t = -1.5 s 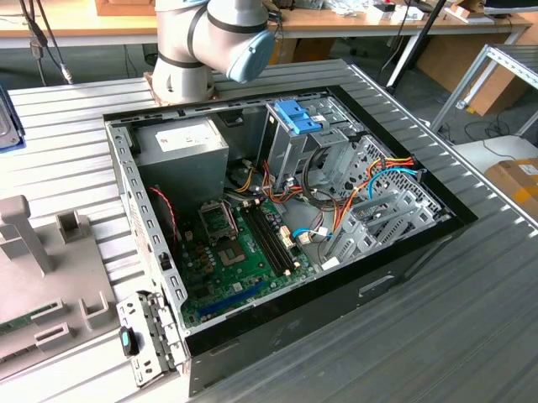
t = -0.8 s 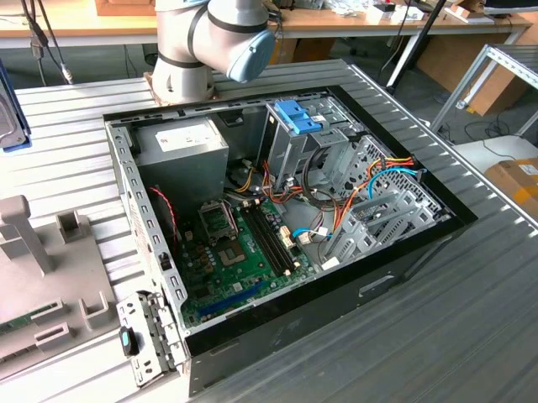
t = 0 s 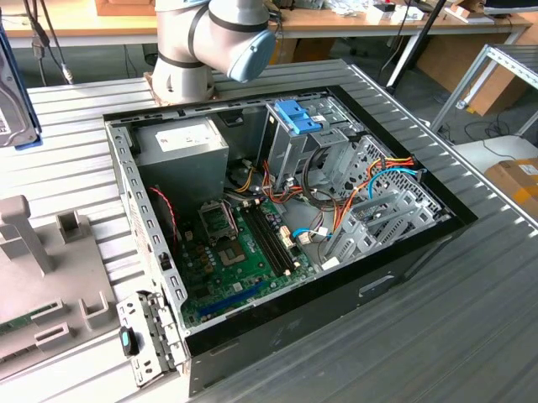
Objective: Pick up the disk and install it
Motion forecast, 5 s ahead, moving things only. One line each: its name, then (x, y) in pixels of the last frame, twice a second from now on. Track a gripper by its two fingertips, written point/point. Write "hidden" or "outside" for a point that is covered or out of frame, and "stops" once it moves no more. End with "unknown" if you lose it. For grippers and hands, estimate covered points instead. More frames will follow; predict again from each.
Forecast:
hard disk in blue caddy: (0, 79) (0, 79) (0, 78) (0, 78) (0, 77) (0, 77) (1, 76) (4, 76) (8, 75) (13, 75) (17, 74)

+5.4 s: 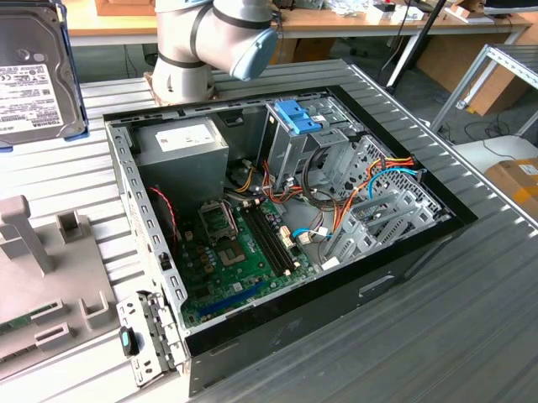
hard disk in blue caddy: (21, 74) (32, 73) (43, 72) (51, 72) (61, 71) (73, 70) (83, 69) (92, 69) (102, 68) (111, 67) (120, 66)
gripper: outside outside outside outside/(2, 42) (10, 26)/(14, 41) (26, 26)/(31, 40) (37, 25)/(43, 40) (50, 25)/(56, 39) (64, 24)/(70, 38) (79, 23)/(85, 37) (91, 23)/(98, 36)

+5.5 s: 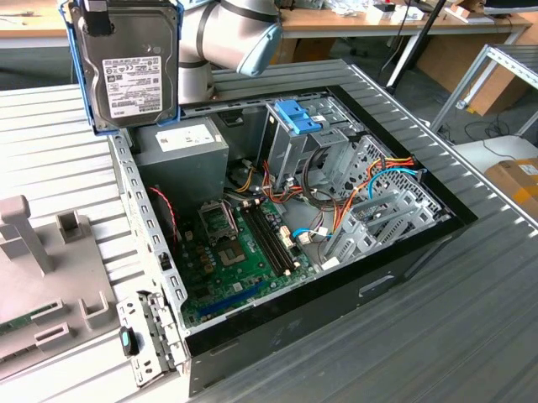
hard disk in blue caddy: (129, 65) (149, 64) (163, 63) (172, 62) (173, 62) (181, 62) (193, 60) (200, 60) (205, 59) (209, 59) (215, 58)
gripper: (94, 23)/(102, 36) (109, 22)/(117, 35) (134, 21)/(142, 33) (143, 20)/(152, 33) (144, 20)/(153, 33) (152, 20)/(161, 32) (169, 19)/(178, 31) (177, 19)/(186, 31) (178, 19)/(187, 31) (180, 19)/(189, 31) (191, 18)/(200, 30)

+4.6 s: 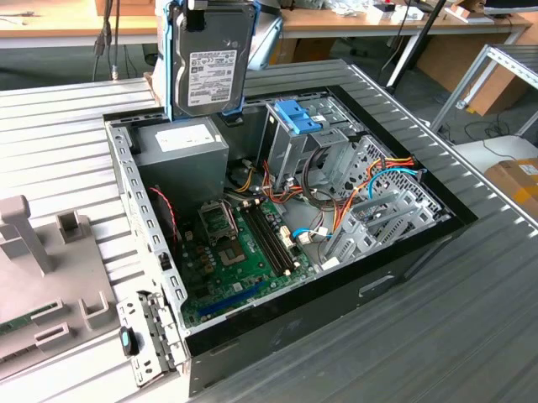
hard disk in blue caddy: (209, 59) (217, 58) (224, 58) (231, 57) (243, 68) (254, 80) (261, 88) (262, 89) (264, 93) stops
gripper: (182, 19)/(191, 31) (192, 18)/(202, 30) (200, 18)/(210, 30) (207, 18)/(217, 29) (216, 22)/(226, 34) (231, 39)/(242, 52) (239, 48)/(251, 62) (240, 50)/(252, 63) (243, 53)/(255, 67) stops

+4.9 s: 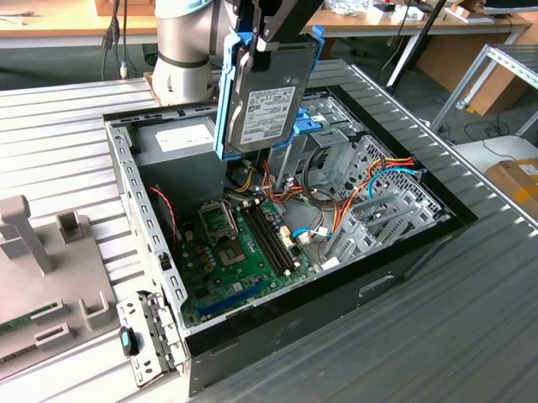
hard disk in blue caddy: (266, 96) (268, 97) (269, 98) (269, 99) (270, 100) (270, 100) (272, 102) (274, 104) stops
gripper: (245, 55)/(258, 70) (245, 56)/(258, 70) (247, 58)/(260, 72) (248, 59)/(261, 73) (248, 59)/(261, 73) (248, 59)/(261, 74) (250, 61)/(263, 76) (252, 64)/(265, 78) stops

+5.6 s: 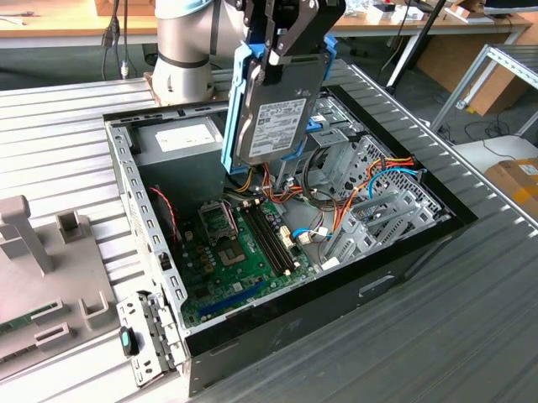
hard disk in blue caddy: (277, 108) (280, 112) (282, 114) (283, 115) (293, 113) (303, 112) (309, 111) (313, 110) stops
gripper: (256, 67)/(269, 83) (258, 71)/(272, 86) (261, 74)/(275, 90) (261, 74)/(275, 90) (271, 73)/(284, 89) (284, 71)/(298, 87) (291, 71)/(305, 85) (295, 70)/(309, 85) (298, 70)/(312, 84) (299, 70)/(313, 84) (303, 69)/(317, 84)

